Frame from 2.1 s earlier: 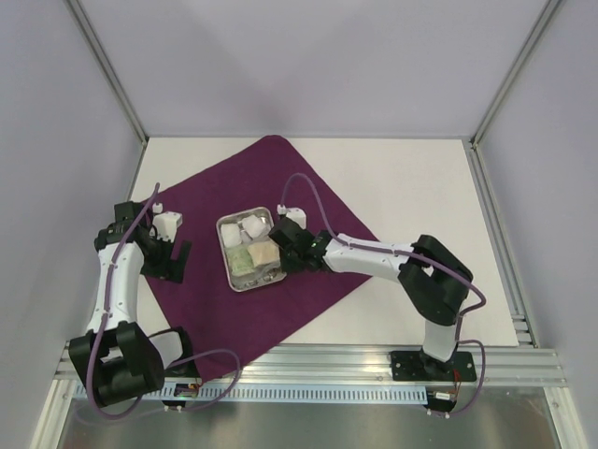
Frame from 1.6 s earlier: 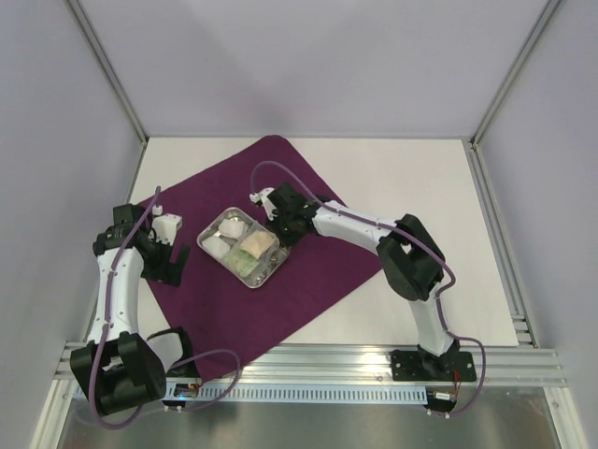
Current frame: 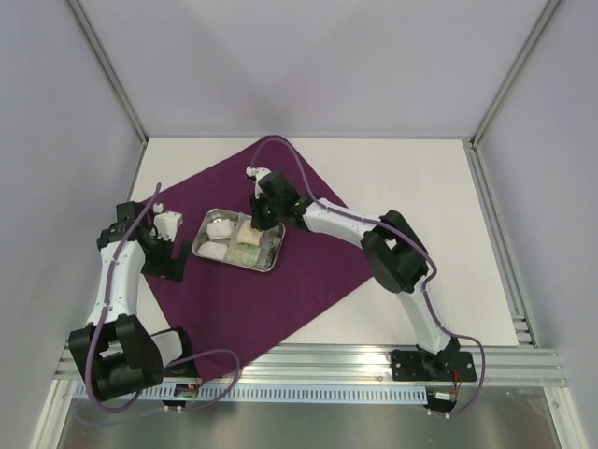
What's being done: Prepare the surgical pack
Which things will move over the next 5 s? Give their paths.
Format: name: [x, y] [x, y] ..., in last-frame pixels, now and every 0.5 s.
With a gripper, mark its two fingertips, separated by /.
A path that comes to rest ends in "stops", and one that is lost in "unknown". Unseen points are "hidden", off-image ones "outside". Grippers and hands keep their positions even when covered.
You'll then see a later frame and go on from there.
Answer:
metal tray with supplies: [239, 240] [239, 240] [239, 240] [239, 240] [239, 240] [276, 240] [286, 239] [286, 239] [286, 239] [286, 239] [286, 245]
purple wrapping cloth: [258, 250] [258, 250] [258, 250] [258, 250] [258, 250] [288, 251] [296, 252] stops
robot's right gripper: [253, 225]/[254, 224] [253, 235]/[254, 234] [269, 205]/[289, 201] [382, 252]/[404, 261] [382, 247]/[382, 247] [424, 236]/[424, 236] [402, 206]/[421, 216] [332, 245]/[340, 247] [331, 246]/[338, 248] [327, 238]/[335, 240] [325, 247]/[326, 248]

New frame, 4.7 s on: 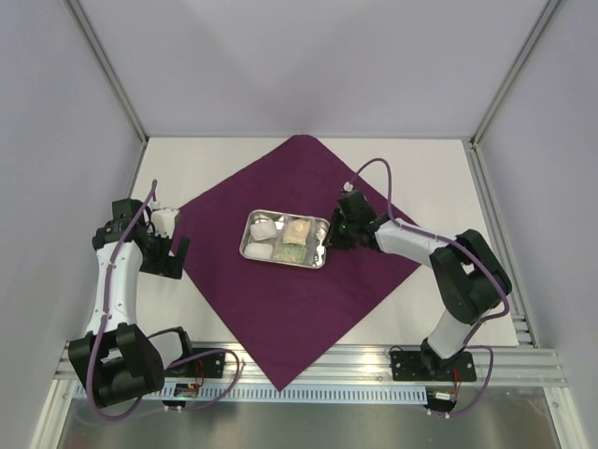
metal tray with supplies: [286, 239] [285, 251] [286, 257] [286, 258] [286, 258] [286, 258] [286, 258] [286, 258] [288, 254] [290, 248] hidden
purple wrapping cloth: [296, 252] [296, 252] [296, 252] [296, 252] [296, 252] [296, 252] [296, 252] [296, 247] [296, 237] [295, 226] [296, 221]
robot's left gripper: [149, 270]/[181, 276] [150, 271]/[181, 277] [150, 272]/[181, 278] [149, 272]/[181, 278] [146, 280]/[179, 287] [144, 287]/[178, 295] [145, 287]/[179, 296] [145, 287]/[179, 296] [147, 285]/[180, 294] [146, 251]/[177, 259] [187, 220]/[212, 234]
robot's right gripper: [323, 243]/[326, 244] [324, 252]/[326, 253] [328, 262]/[330, 262] [324, 256]/[340, 262] [274, 345]/[293, 323] [271, 383]/[285, 360] [274, 372]/[278, 367] [280, 350]/[280, 350] [291, 289]/[291, 289] [293, 207]/[293, 207] [299, 194]/[300, 194]

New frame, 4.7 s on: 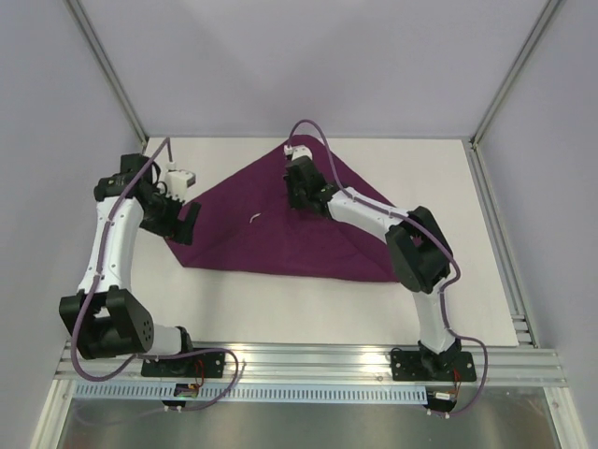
robot's left gripper: [164, 232]/[192, 242] [208, 205]/[231, 220] [237, 182]/[257, 195] [262, 195]/[275, 204] [256, 193]/[271, 203] [222, 200]/[241, 214] [218, 249]/[234, 262] [220, 236]/[237, 250] [213, 247]/[223, 256] [202, 240]/[215, 249] [185, 248]/[198, 255]
robot's right gripper: [295, 197]/[296, 197] [296, 198]/[297, 198] [302, 185]/[318, 185] [295, 184]/[295, 184] [300, 196]/[300, 196] [344, 188]/[344, 188] [351, 252]/[351, 252] [355, 233]/[356, 233] [357, 263]/[357, 263] [373, 252]/[373, 253] [382, 272]/[383, 272]

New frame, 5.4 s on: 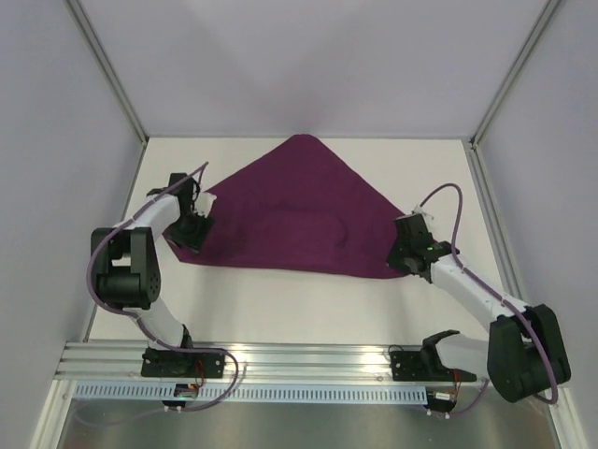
purple wrapping cloth: [296, 219] [296, 219] [295, 219] [293, 218] [282, 216] [270, 215] stops
robot's left gripper: [181, 246]/[198, 252] [138, 224]/[166, 220] [150, 234]/[176, 230] [185, 243]/[209, 248] [196, 252]/[218, 258] [202, 247]/[224, 254] [203, 246]/[225, 253] [194, 225]/[218, 233] [149, 216]/[177, 218] [154, 228]/[175, 226] [167, 227]/[167, 227]
robot's right gripper: [390, 263]/[390, 263] [422, 242]/[439, 258] [420, 240]/[422, 242] [416, 228]/[416, 228] [351, 203]/[351, 203] [280, 203]/[280, 203] [262, 219]/[266, 220] [247, 203]/[267, 205] [297, 206]/[318, 208] [316, 221]/[337, 222] [332, 222]/[354, 225]

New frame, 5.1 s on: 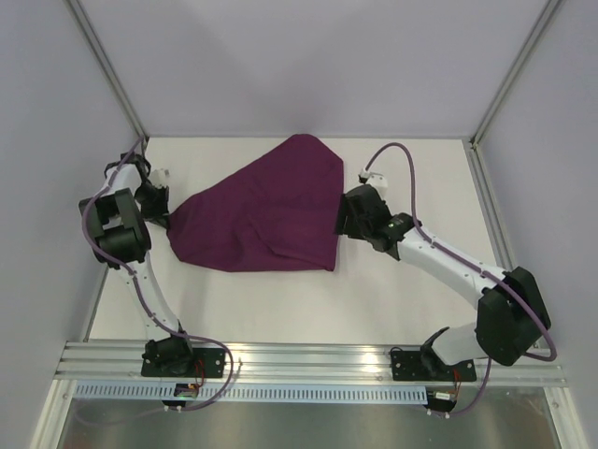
purple wrapping cloth: [266, 213] [273, 211] [290, 208] [292, 209] [292, 209] [292, 209] [292, 209] [292, 209] [293, 223] [293, 228] [293, 228]
robot's left gripper: [171, 227]/[171, 227] [204, 198]/[204, 198] [276, 193]/[276, 193] [311, 218]/[311, 218] [315, 227]/[323, 231] [306, 198]/[325, 211] [230, 197]/[255, 206] [246, 229]/[260, 233] [245, 251]/[256, 255] [238, 220]/[253, 227] [254, 213]/[263, 215]
robot's right gripper: [338, 225]/[359, 228] [327, 232]/[347, 237] [320, 237]/[338, 240] [317, 237]/[333, 240] [332, 224]/[350, 229] [345, 217]/[366, 224] [325, 219]/[344, 224] [325, 226]/[329, 227] [326, 244]/[331, 245] [337, 215]/[353, 218] [336, 217]/[336, 217]

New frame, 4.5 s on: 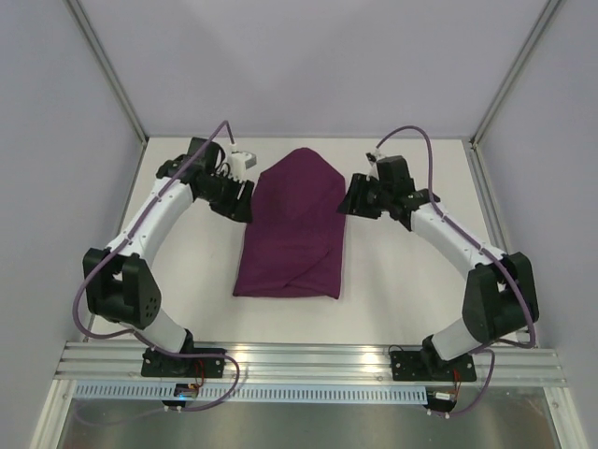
purple wrapping cloth: [293, 228] [293, 228] [293, 228] [293, 228] [293, 228] [293, 228] [293, 228] [293, 228] [293, 228] [292, 231] [288, 252]
robot's left gripper: [239, 215]/[252, 221] [254, 214]/[263, 216] [252, 200]/[262, 202] [250, 196]/[258, 197] [238, 184]/[252, 187] [227, 201]/[246, 207] [247, 199]/[264, 202] [253, 188]/[267, 189] [264, 184]/[264, 184] [256, 185]/[256, 185] [249, 220]/[249, 220]
robot's right gripper: [338, 210]/[350, 212] [336, 217]/[336, 217] [337, 192]/[337, 192] [335, 187]/[335, 187] [345, 171]/[346, 172] [352, 162]/[366, 168] [342, 184]/[354, 189] [339, 180]/[344, 183] [340, 181]/[341, 181] [345, 183]/[346, 183] [343, 231]/[344, 231]

